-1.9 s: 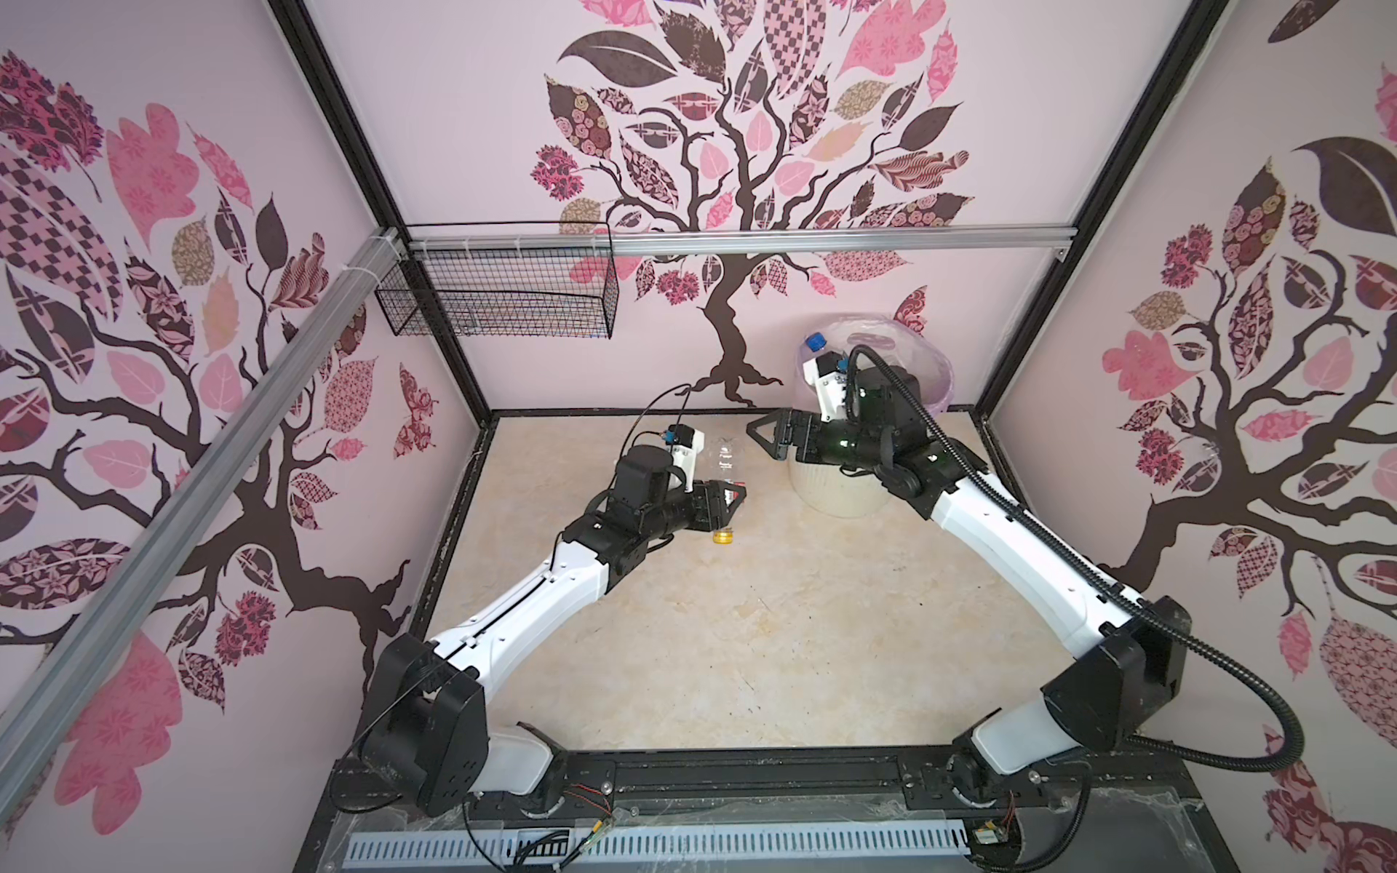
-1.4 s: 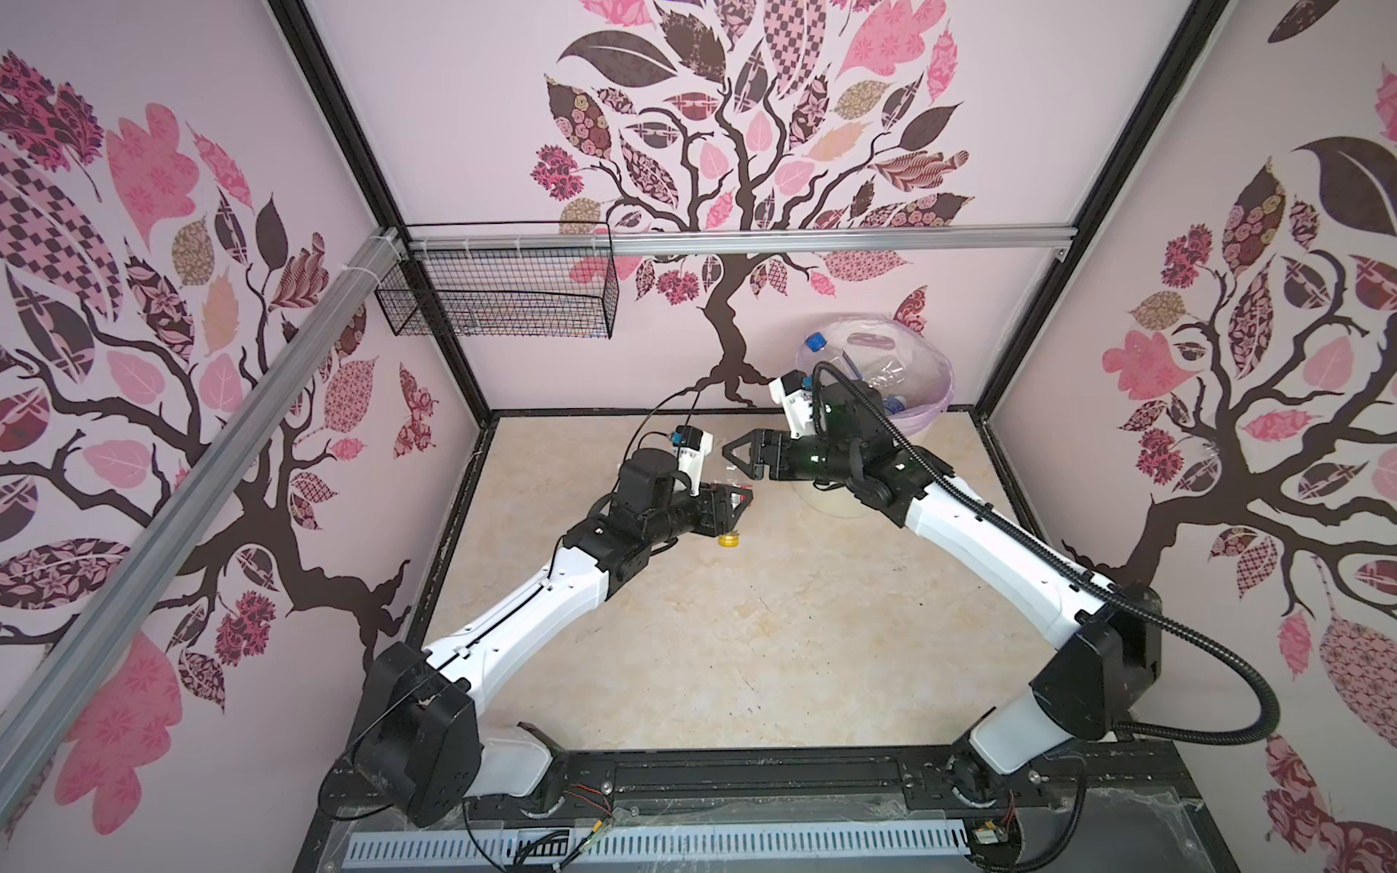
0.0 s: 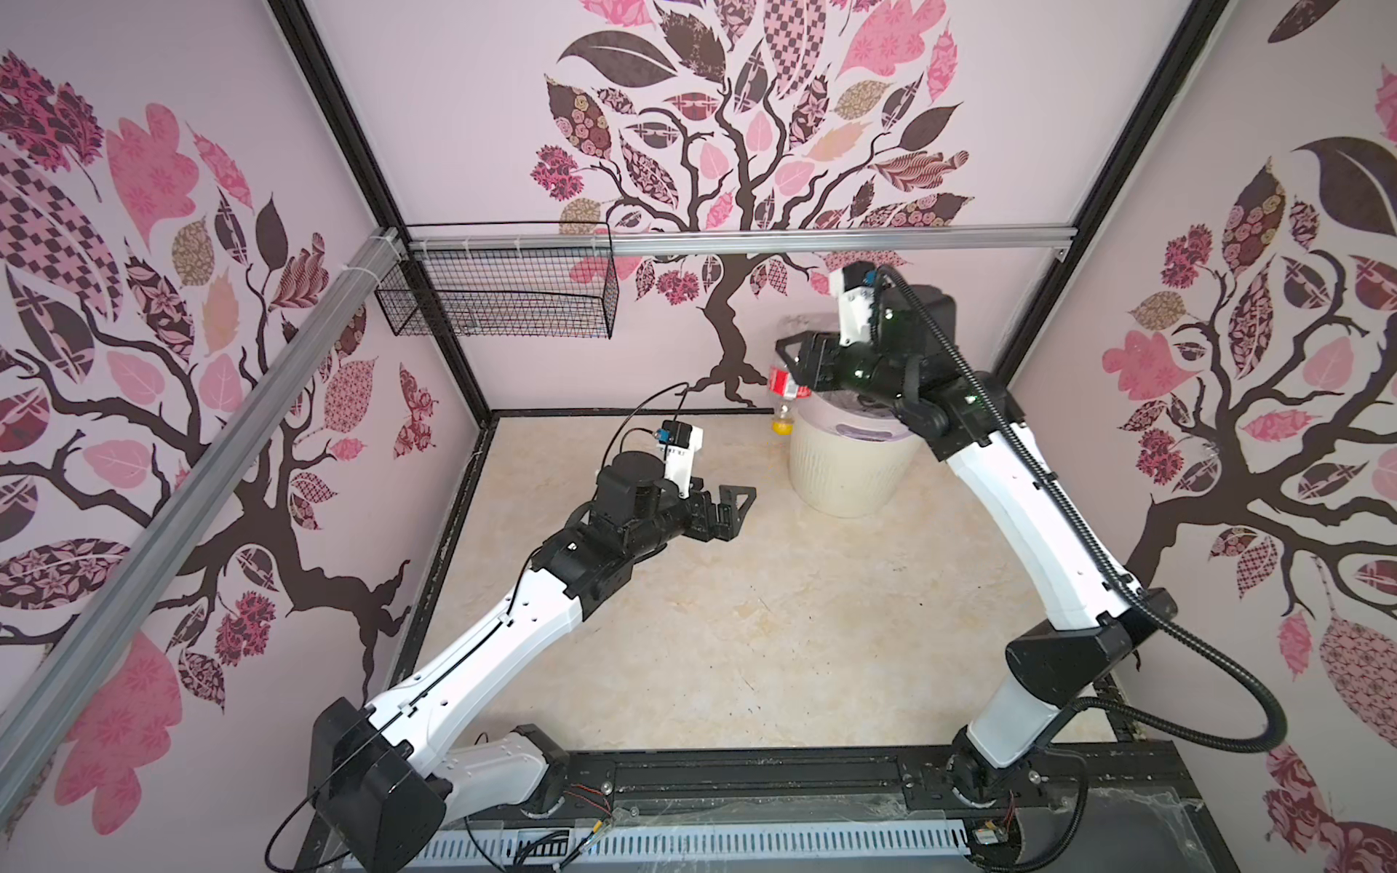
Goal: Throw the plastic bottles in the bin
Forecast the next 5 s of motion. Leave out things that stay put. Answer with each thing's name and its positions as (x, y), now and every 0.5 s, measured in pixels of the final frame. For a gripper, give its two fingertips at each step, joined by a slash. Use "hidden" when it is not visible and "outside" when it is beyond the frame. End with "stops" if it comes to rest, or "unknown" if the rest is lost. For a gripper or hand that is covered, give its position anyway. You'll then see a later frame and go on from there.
clear bottle with yellow cap and red label: (792, 367) (884, 310) (879, 367) (875, 359) stops
robot's left gripper: (704, 480)/(754, 491) (711, 422)/(763, 437) (710, 434)/(762, 449) (709, 440)/(761, 454) (699, 440)/(752, 452) (595, 435)/(660, 434) (505, 489)/(571, 473) (484, 539)/(539, 514) (508, 532)/(559, 513) (530, 522)/(582, 514) (533, 518)/(585, 511)
robot's right gripper: (775, 347)/(804, 344) (935, 227)/(985, 225) (855, 330)/(917, 324) (875, 308)/(944, 307) (864, 315)/(931, 313) (830, 408)/(891, 402) (835, 521)/(889, 514) (893, 517)/(953, 521) (901, 525)/(960, 534) stops

